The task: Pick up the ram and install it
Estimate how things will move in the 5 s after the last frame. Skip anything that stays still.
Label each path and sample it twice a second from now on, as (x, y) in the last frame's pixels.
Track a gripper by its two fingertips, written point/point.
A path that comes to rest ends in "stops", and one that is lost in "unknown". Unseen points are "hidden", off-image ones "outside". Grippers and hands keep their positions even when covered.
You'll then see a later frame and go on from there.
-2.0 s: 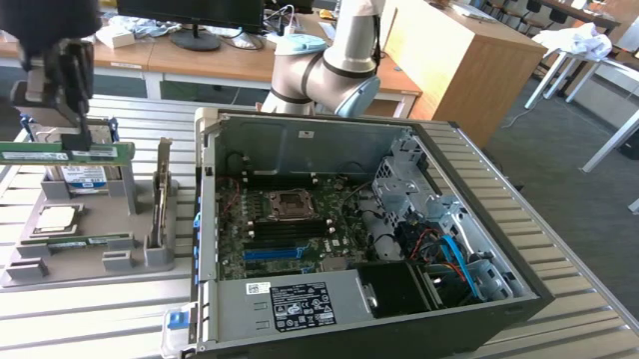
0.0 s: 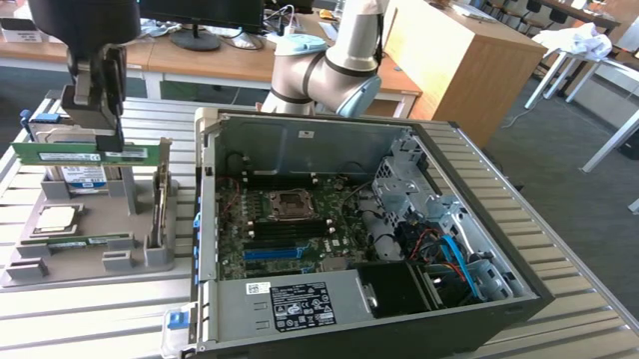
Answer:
green RAM stick: (86, 155) (87, 155) (87, 155) (88, 155) (96, 155) (106, 155) (116, 155) (128, 156) (142, 156) (157, 156) (172, 156)
gripper: (112, 147)/(112, 148) (113, 147)/(112, 148) (113, 147)/(113, 148) (114, 147)/(114, 148) (122, 148)/(121, 148) (131, 148)/(131, 149) (141, 148)/(141, 149) (154, 148)/(153, 149) (167, 149)/(167, 150) (181, 149)/(180, 150) (195, 150)/(195, 150)

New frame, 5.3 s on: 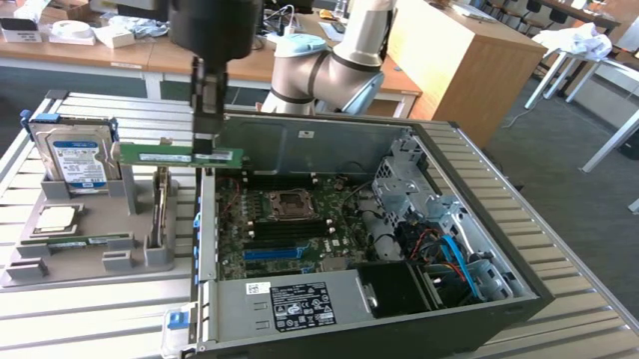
green RAM stick: (182, 156) (197, 157) (212, 157) (226, 157) (239, 158) (251, 158) (262, 158) (271, 158) (273, 158) stops
gripper: (204, 150)/(204, 151) (219, 150)/(219, 151) (234, 151)/(234, 151) (247, 151)/(247, 152) (260, 151)/(260, 152) (272, 152)/(272, 153) (282, 152)/(282, 153) (290, 152)/(291, 153) stops

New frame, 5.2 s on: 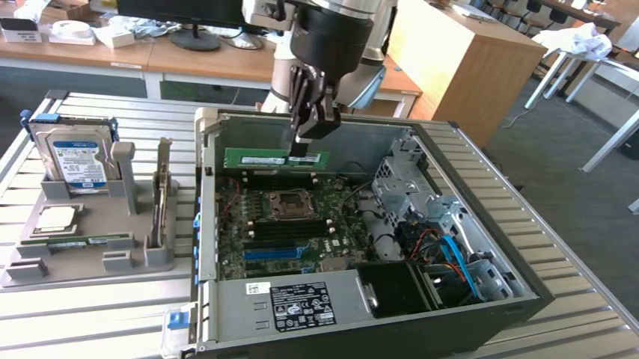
green RAM stick: (277, 160) (279, 160) (281, 161) (285, 161) (295, 161) (301, 161) (303, 161) (305, 160) stops
gripper: (295, 153)/(296, 154) (298, 153)/(298, 154) (298, 153)/(298, 154) (304, 153)/(304, 154) (315, 154)/(315, 154) (322, 154)/(323, 155) (328, 154)/(328, 155) stops

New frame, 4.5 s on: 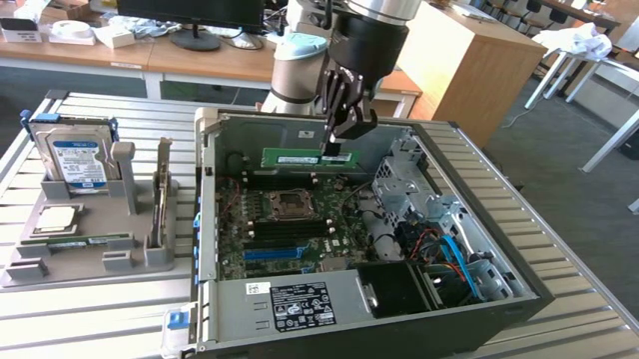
gripper: (328, 152)/(328, 153) (327, 152)/(328, 153) (327, 151)/(327, 152) (326, 148)/(326, 149) (325, 145)/(325, 146) (323, 142)/(323, 142) (322, 140)/(322, 140) (322, 140)/(322, 141) (321, 144)/(321, 144) (320, 149)/(320, 149) (318, 153)/(319, 154)

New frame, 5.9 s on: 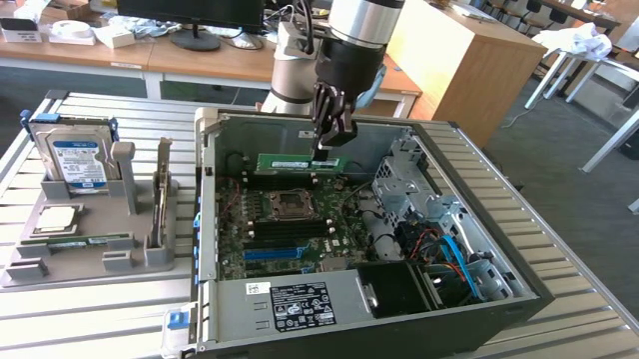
green RAM stick: (301, 164) (301, 164) (305, 164) (308, 165) (309, 165) (309, 166) (308, 168) (308, 170) (308, 172) stops
gripper: (317, 158)/(317, 159) (318, 158)/(318, 159) (322, 158)/(322, 159) (325, 159)/(325, 159) (325, 159)/(325, 160) (324, 163)/(324, 164) (323, 166)/(323, 167) stops

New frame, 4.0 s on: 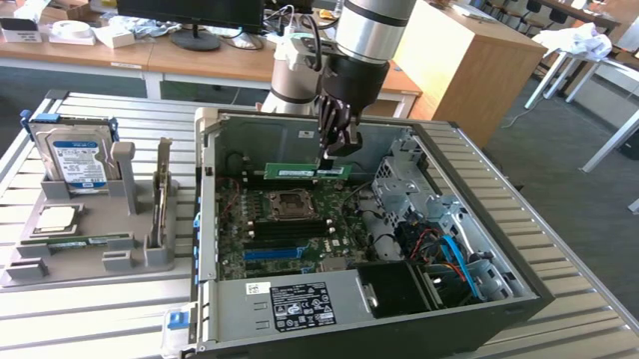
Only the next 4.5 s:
green RAM stick: (308, 172) (308, 173) (306, 176) (306, 178) (305, 181) (304, 184) (304, 187) (303, 191) (302, 194) (302, 196)
gripper: (323, 167)/(323, 167) (322, 168)/(322, 168) (321, 171)/(321, 171) (320, 174)/(321, 174) (320, 176)/(320, 177) (319, 180)/(319, 180) (318, 183)/(318, 184) (317, 186)/(317, 187) (316, 189)/(317, 190) (316, 192)/(316, 192)

